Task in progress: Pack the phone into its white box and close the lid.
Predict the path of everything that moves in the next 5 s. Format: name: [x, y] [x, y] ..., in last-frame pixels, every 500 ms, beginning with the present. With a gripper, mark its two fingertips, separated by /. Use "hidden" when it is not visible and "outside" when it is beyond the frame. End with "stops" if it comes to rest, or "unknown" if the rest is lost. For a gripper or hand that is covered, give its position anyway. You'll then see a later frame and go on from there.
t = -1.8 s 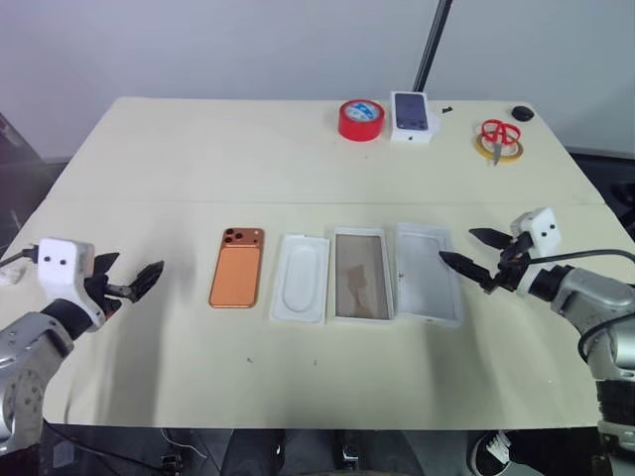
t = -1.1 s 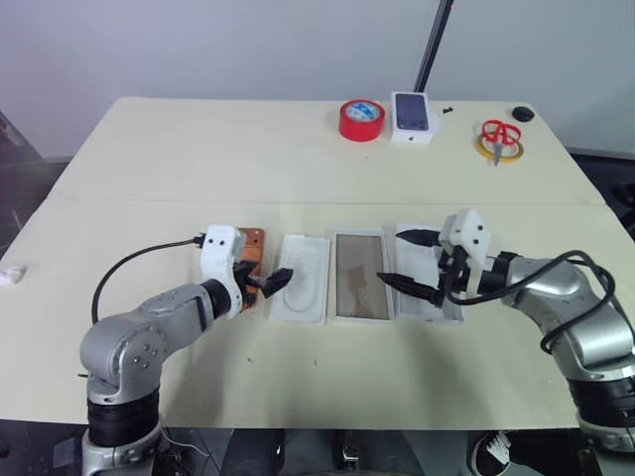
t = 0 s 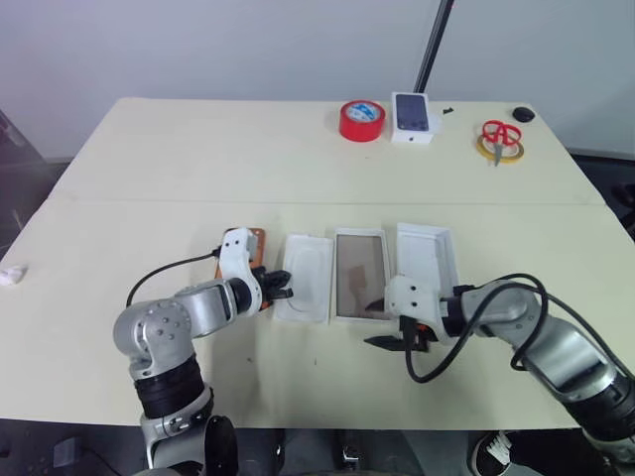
white molded insert tray: [304, 278] [293, 253] [298, 244] [317, 258] [319, 260] stops
white box base with brown interior: [361, 275] [340, 267] [323, 261] stops
left gripper: [290, 275]/[286, 283] [277, 251]/[275, 257] [282, 242]/[280, 247] [310, 250]/[308, 255] [289, 249]/[298, 256] [237, 266]/[262, 284] [231, 270]/[255, 290] [224, 271]/[241, 289] [218, 271]/[222, 282] [228, 275]/[223, 286] [233, 271]/[227, 285]
right gripper: [365, 308]/[363, 340] [339, 304]/[338, 322] [337, 281]/[334, 310] [365, 259]/[358, 306] [353, 250]/[348, 279] [325, 239]/[325, 243] [317, 242]/[317, 246] [284, 254]/[285, 258] [235, 272]/[237, 276] [225, 279]/[227, 284] [222, 273]/[224, 278]

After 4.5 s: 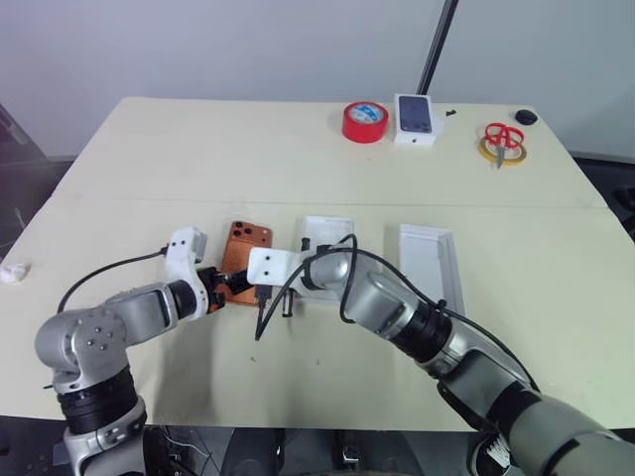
orange phone: [244, 264] [242, 263] [243, 261] [243, 259] [288, 251] [319, 251] [321, 258] [325, 259] [357, 271] [388, 283] [411, 296]
white molded insert tray: [325, 259] [323, 259] [323, 259] [323, 259] [323, 259] [323, 259] [323, 259] [325, 260] [357, 272] [388, 284] [411, 297]
white box base with brown interior: [325, 261] [323, 261] [323, 261] [323, 261] [323, 261] [323, 261] [323, 261] [325, 261] [357, 273] [388, 285] [411, 298]
white box lid with orange phone print: [428, 274] [428, 274] [428, 274] [428, 274] [428, 274] [428, 274] [428, 274] [431, 275] [450, 282] [470, 290] [489, 296]
left gripper: [228, 275]/[223, 286] [233, 271]/[227, 285] [238, 265]/[233, 276] [241, 260]/[237, 268] [286, 251]/[282, 258] [317, 250]/[313, 257] [312, 241]/[310, 246] [264, 251]/[262, 255] [310, 262]/[308, 266] [357, 273]/[355, 276] [381, 286]/[379, 290]
right gripper: [225, 279]/[227, 284] [222, 273]/[224, 278] [245, 274]/[247, 279] [279, 271]/[281, 276] [338, 249]/[339, 253] [377, 234]/[377, 238] [371, 241]/[371, 245] [369, 253]/[369, 257] [394, 272]/[395, 277] [420, 292]/[421, 296] [440, 302]/[441, 307]

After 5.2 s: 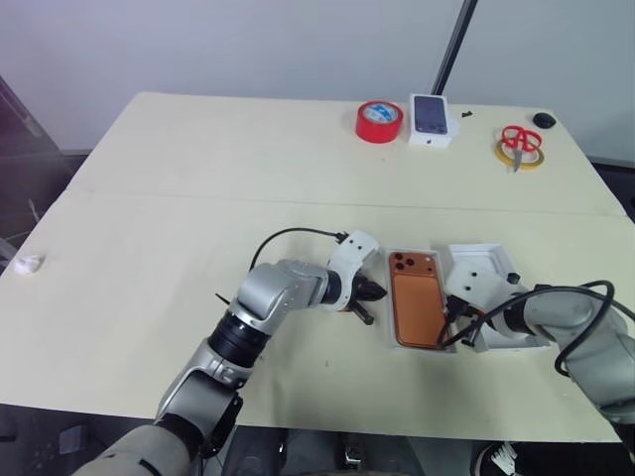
white box lid with orange phone print: [494, 297] [491, 292] [490, 291] [492, 291] [484, 283] [453, 250] [422, 217] [384, 242] [375, 258] [393, 254] [420, 265]
left gripper: [387, 291]/[385, 295] [364, 298]/[363, 301] [360, 303]/[359, 306] [377, 324]/[376, 328] [370, 314]/[369, 318] [342, 291]/[342, 295] [315, 269]/[314, 273] [334, 264]/[333, 268] [360, 264]/[359, 268] [382, 265]/[381, 269] [394, 275]/[393, 279]
right gripper: [446, 304]/[446, 309] [476, 280]/[452, 316] [491, 276]/[459, 306] [489, 281]/[455, 305] [476, 277]/[445, 298] [443, 247]/[426, 259] [410, 218]/[407, 221] [410, 228]/[397, 245] [438, 227]/[413, 259] [402, 285]/[400, 291] [437, 295]/[437, 300]

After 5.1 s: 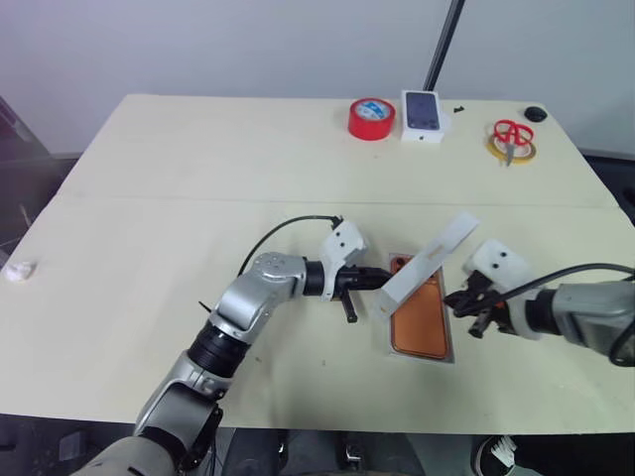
white box lid with orange phone print: [426, 267] [429, 271] [427, 277] [416, 282] [423, 294] [429, 293] [424, 294] [417, 296] [417, 297] stops
left gripper: [396, 277]/[395, 281] [411, 271]/[410, 275] [431, 254]/[430, 258] [433, 251]/[432, 255] [424, 258]/[423, 262] [404, 258]/[403, 262] [379, 262]/[378, 266] [379, 263]/[378, 267] [378, 251]/[377, 255] [378, 241]/[377, 245] [375, 243]/[374, 247]
right gripper: [444, 297]/[444, 302] [461, 259]/[462, 264] [443, 257]/[443, 262] [434, 274]/[434, 279] [459, 279]/[459, 284] [466, 283]/[466, 287] [452, 282]/[452, 286] [443, 283]/[443, 287] stops

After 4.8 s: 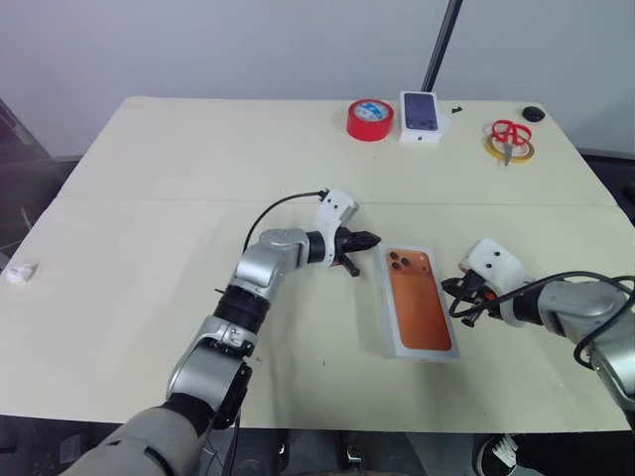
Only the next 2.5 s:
left gripper: [381, 237]/[380, 241] [366, 253]/[365, 257] [390, 252]/[389, 256] [390, 265]/[389, 269] [342, 251]/[341, 255] [228, 233]/[227, 237]
right gripper: [440, 283]/[440, 287] [440, 283]/[440, 287] [459, 282]/[459, 286] [435, 323]/[435, 327] [440, 284]/[440, 288] [467, 232]/[467, 236]

